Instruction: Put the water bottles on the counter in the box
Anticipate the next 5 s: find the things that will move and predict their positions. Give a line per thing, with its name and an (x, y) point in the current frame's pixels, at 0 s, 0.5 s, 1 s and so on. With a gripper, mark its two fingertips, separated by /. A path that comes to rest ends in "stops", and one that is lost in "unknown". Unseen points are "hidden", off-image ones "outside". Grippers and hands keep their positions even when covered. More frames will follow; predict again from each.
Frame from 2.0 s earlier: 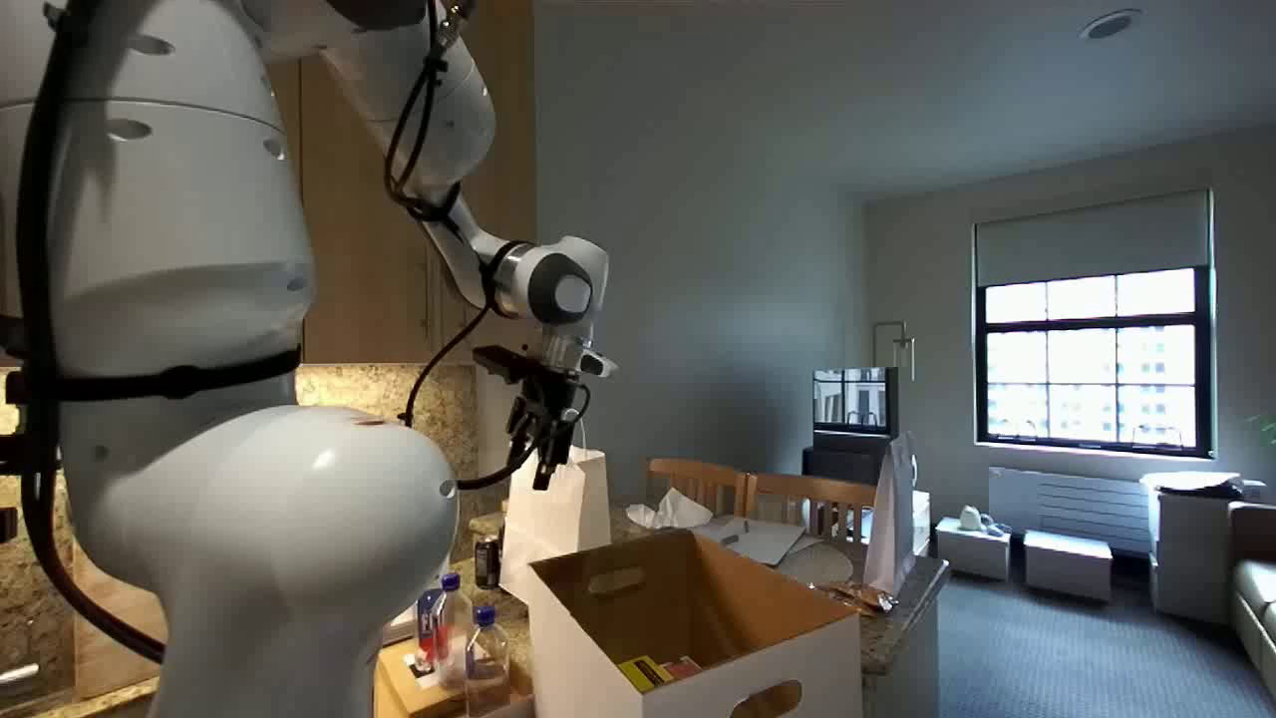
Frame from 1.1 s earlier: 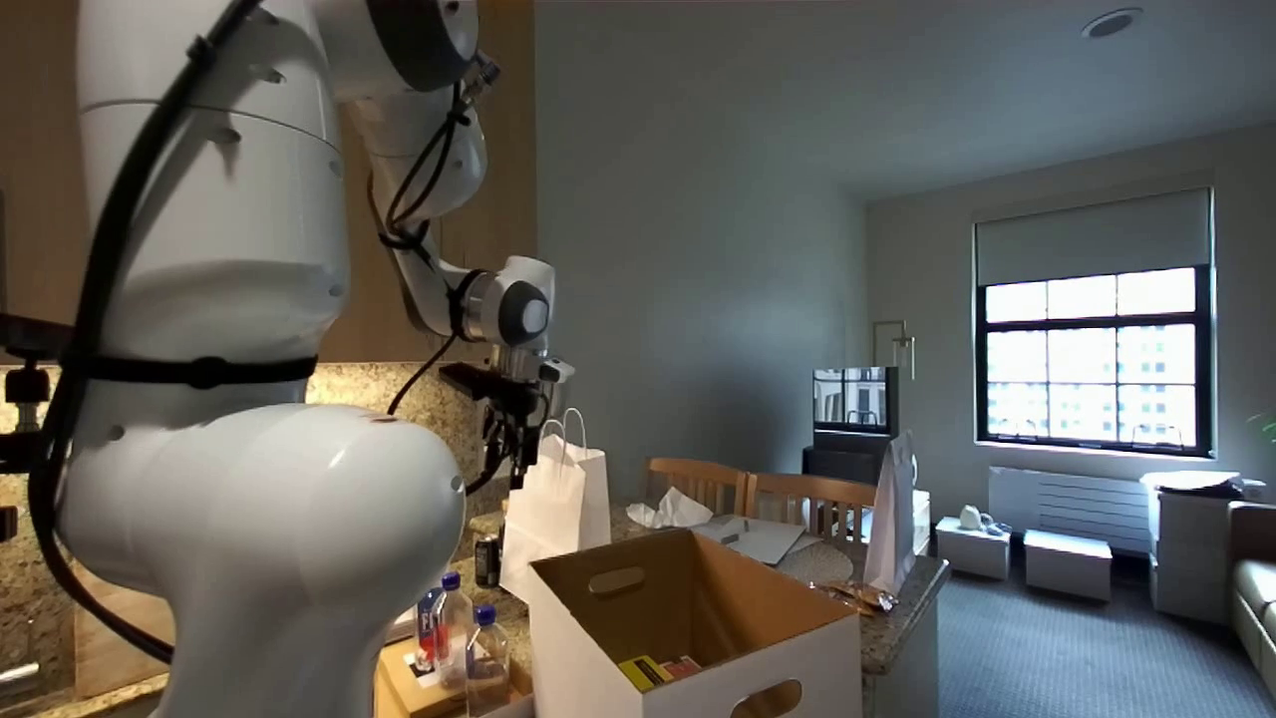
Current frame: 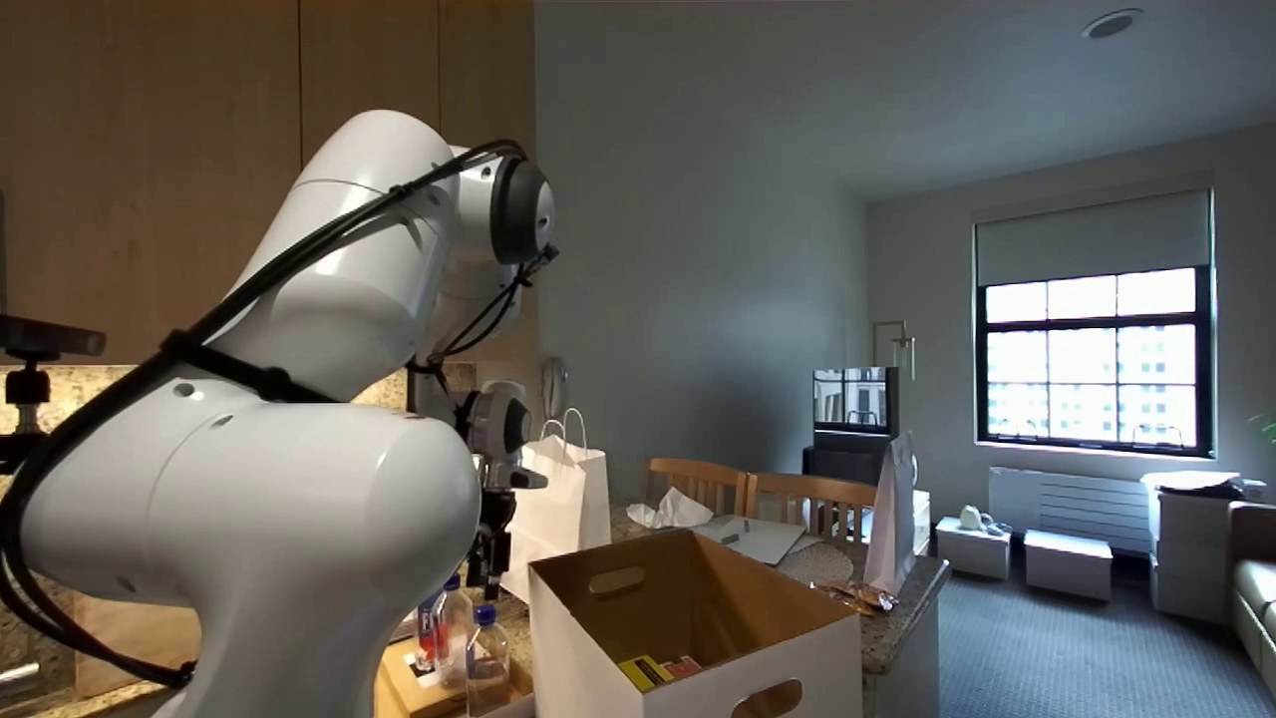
clear water bottle with blue cap: (486, 662) (486, 662) (486, 662) (486, 662) (486, 657) (485, 591) (509, 480) (552, 509) (597, 561) (643, 613) (632, 638)
gripper: (491, 600)/(474, 588) (490, 621)/(483, 604) (480, 633)/(477, 619) (481, 634)/(479, 626) (480, 627)/(478, 620) (477, 556)/(475, 551) (493, 442)/(490, 439) (596, 386)/(595, 381) (608, 467)/(609, 462) (630, 568)/(636, 558) (616, 610)/(626, 599)

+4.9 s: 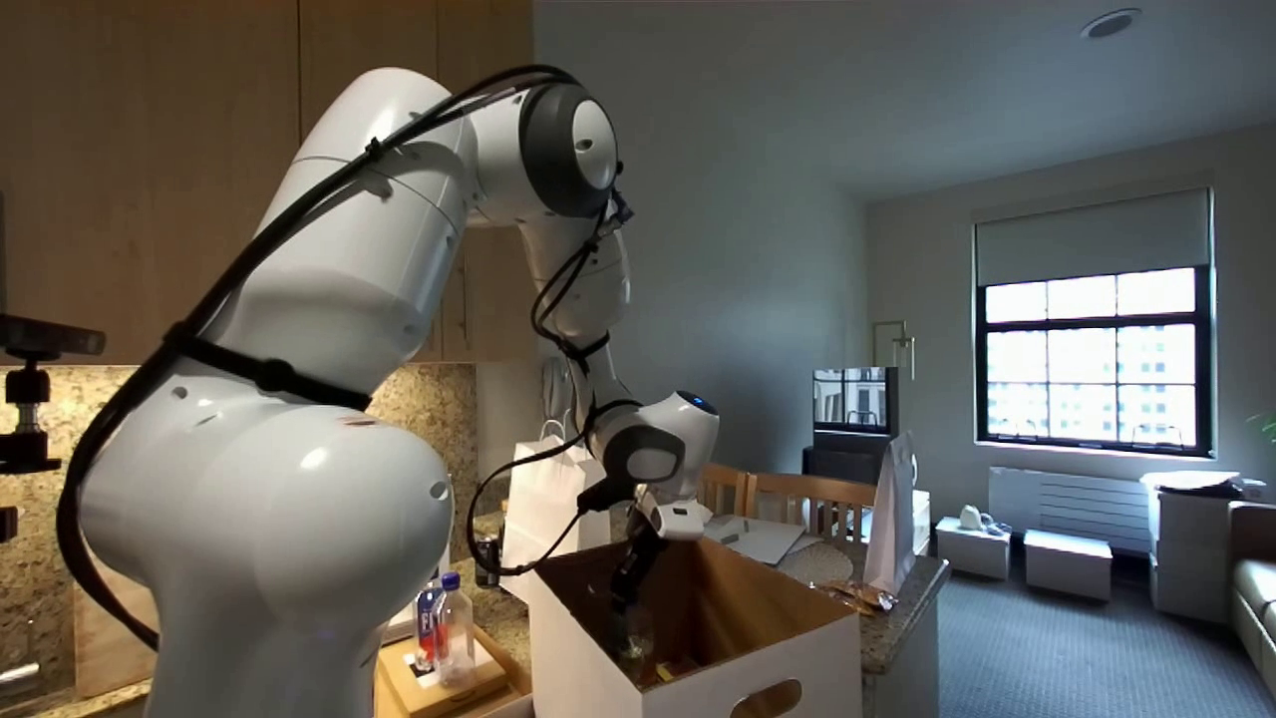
gripper: (617, 611)/(626, 601) (614, 608)/(624, 597) (611, 600)/(630, 579) (589, 546)/(604, 521) (497, 470)/(499, 459) (440, 498)/(423, 494) (461, 569)/(437, 564) (490, 571)/(464, 562) (483, 581)/(459, 570) (473, 593)/(451, 584) (460, 600)/(449, 596)

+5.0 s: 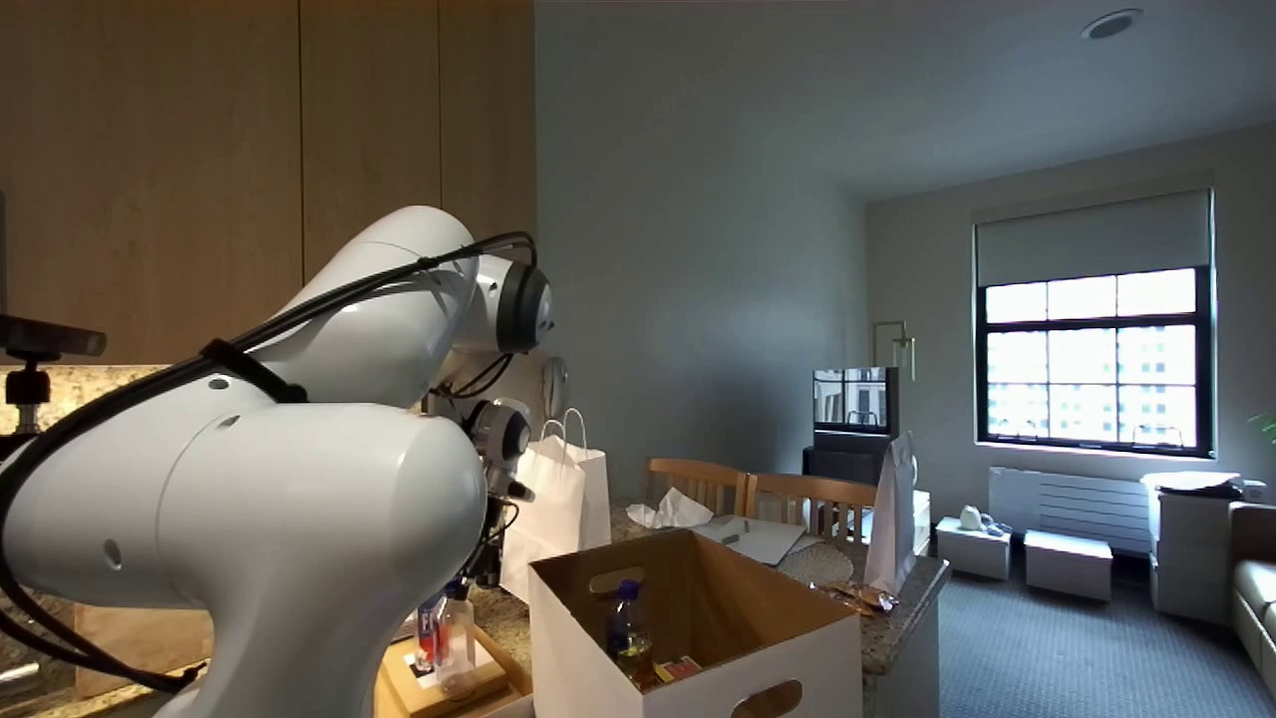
clear water bottle with blue cap: (455, 634) (456, 629) (473, 560) (540, 458) (595, 466) (610, 535) (596, 593) (580, 628) (576, 650) stops
gripper: (460, 600)/(449, 596) (460, 596)/(451, 592) (476, 525)/(467, 522) (532, 426)/(527, 422) (606, 406)/(604, 402) (599, 501)/(600, 496) (585, 548)/(590, 539) (578, 605)/(585, 595) (566, 625)/(575, 612) (579, 595)/(595, 570) (569, 511)/(574, 488)

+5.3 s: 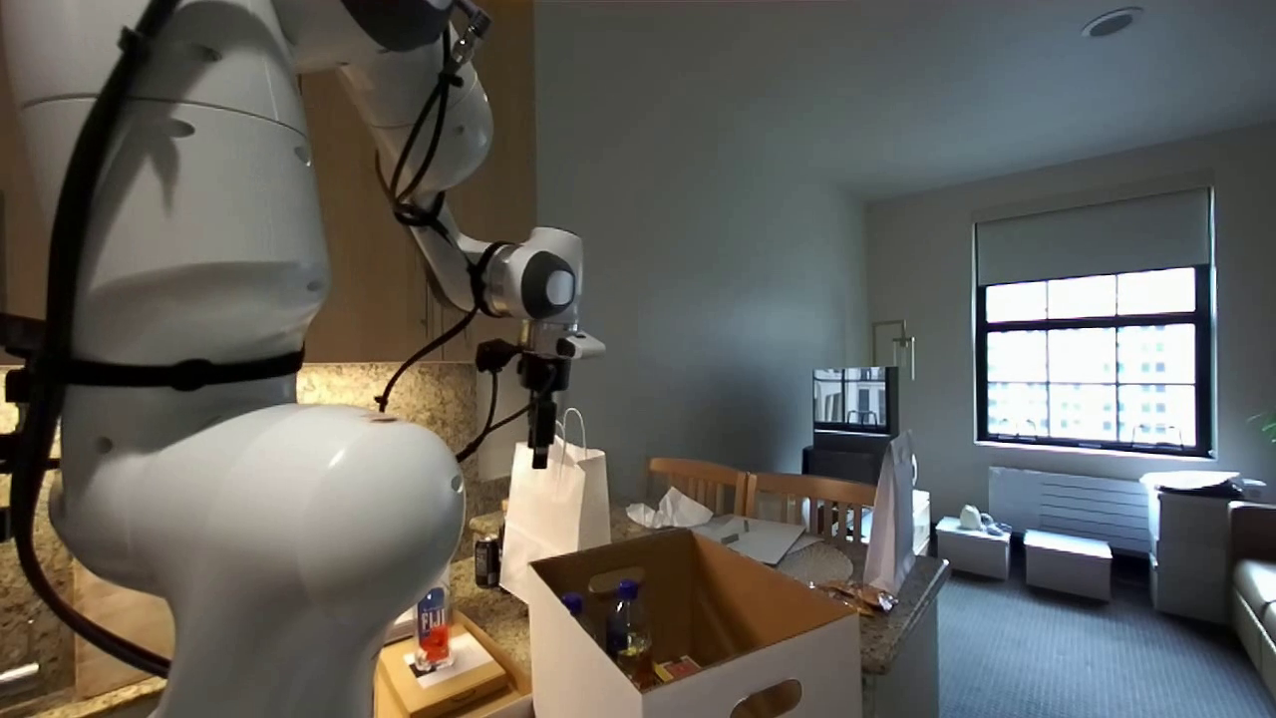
Fiji water bottle with red flower label: (431, 620) (431, 620) (431, 620) (431, 620) (431, 620) (430, 621) (426, 624) (422, 624) (421, 624) (419, 622) (434, 586)
gripper: (540, 471)/(537, 452) (471, 475)/(456, 461) (438, 536)/(410, 525) (442, 566)/(413, 558) (454, 583)/(433, 575) (447, 583)/(440, 580) (446, 584)/(440, 582) (446, 585)/(426, 579) (435, 586)/(413, 579) (429, 586)/(418, 583) (443, 553)/(432, 550)

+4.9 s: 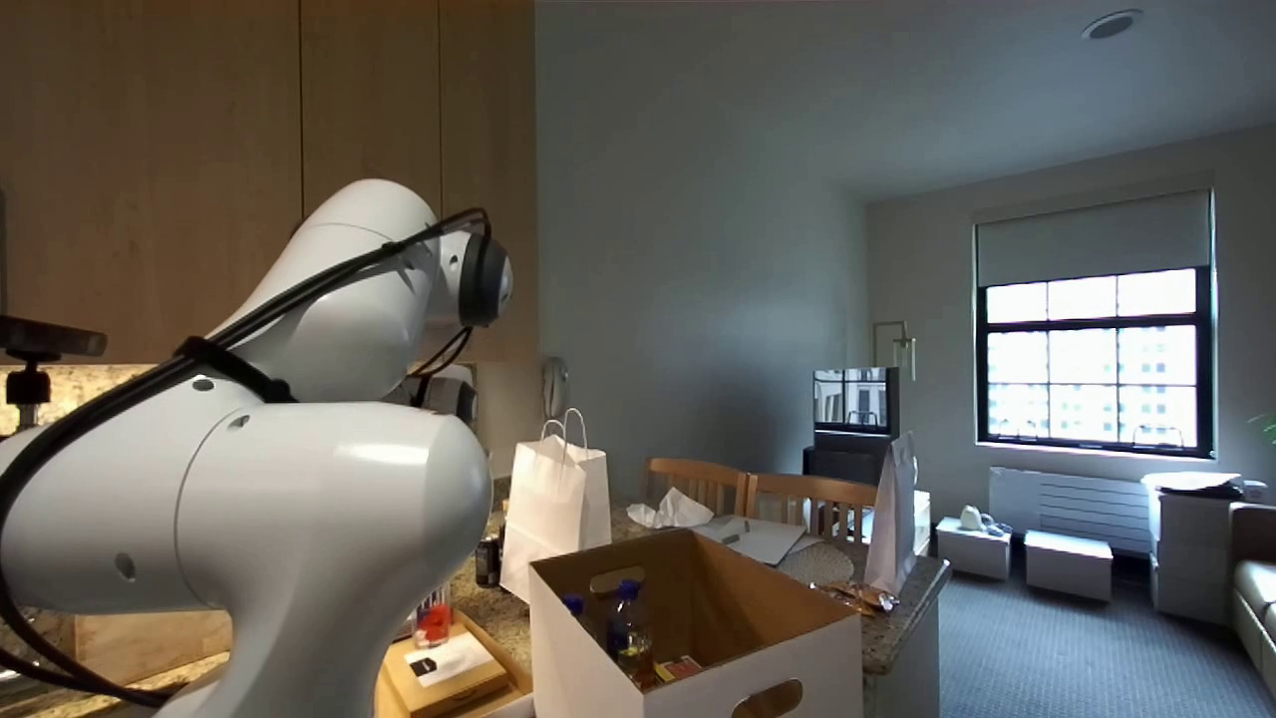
Fiji water bottle with red flower label: (427, 600) (486, 497) (568, 443) (633, 473) (654, 533) (664, 602) (674, 670) (670, 698) (670, 700) (671, 699) (689, 659)
gripper: (438, 564)/(427, 561) (489, 466)/(482, 462) (566, 410)/(563, 406) (633, 420)/(634, 416) (691, 541)/(700, 531) (678, 629)/(695, 618) (669, 643)/(686, 632) (657, 659)/(673, 649) (657, 659)/(673, 649) (653, 662)/(670, 652) (676, 618)/(691, 605)

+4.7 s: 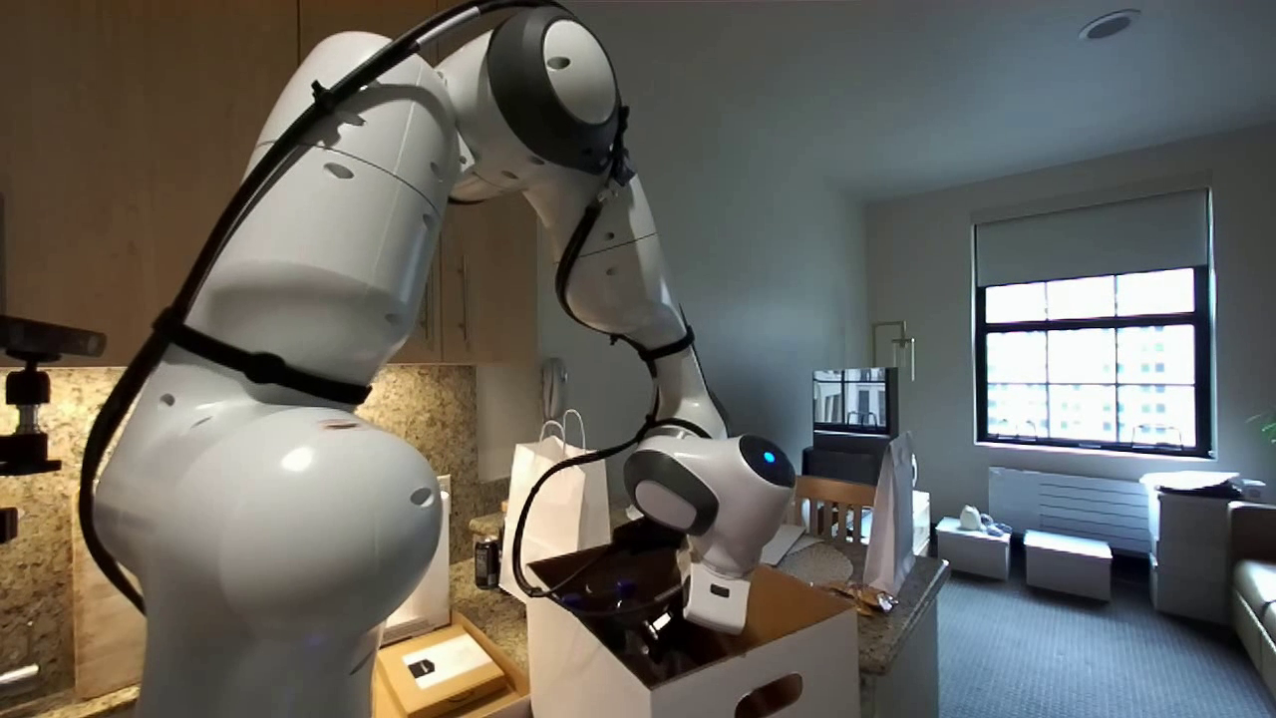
Fiji water bottle with red flower label: (674, 696) (696, 640) (700, 655) (703, 676) (706, 696) (710, 698) (719, 701) (728, 704) stops
gripper: (654, 659)/(671, 648) (687, 599)/(701, 584) (669, 643)/(681, 629) (678, 665)/(690, 650) (677, 663)/(693, 644) (669, 657)/(698, 623) (666, 645)/(696, 609) (632, 584)/(659, 551) (554, 477)/(567, 457) (454, 461)/(449, 448) (407, 545)/(381, 535)

